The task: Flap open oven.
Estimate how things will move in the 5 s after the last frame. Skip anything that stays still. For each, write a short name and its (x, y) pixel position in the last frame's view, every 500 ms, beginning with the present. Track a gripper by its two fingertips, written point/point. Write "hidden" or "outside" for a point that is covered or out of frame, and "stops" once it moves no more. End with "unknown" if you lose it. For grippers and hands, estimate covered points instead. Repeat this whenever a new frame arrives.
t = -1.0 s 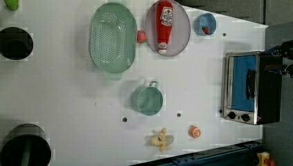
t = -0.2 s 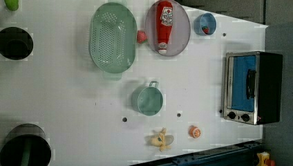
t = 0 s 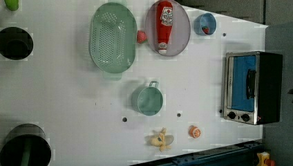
blue oven door with black handle: (243, 83) (243, 83) (243, 83) (243, 83) (243, 83) (243, 83) (242, 83) (238, 83) (233, 83) (227, 83) (221, 83)
robot gripper: (288, 92)/(290, 92) (288, 100)/(290, 100) outside (271, 89)/(274, 89) (251, 85)/(256, 85) (248, 85)/(254, 85) (245, 85)/(249, 85) (234, 83)/(238, 84) (224, 82)/(229, 83) (217, 81)/(221, 82) (209, 81)/(214, 82)

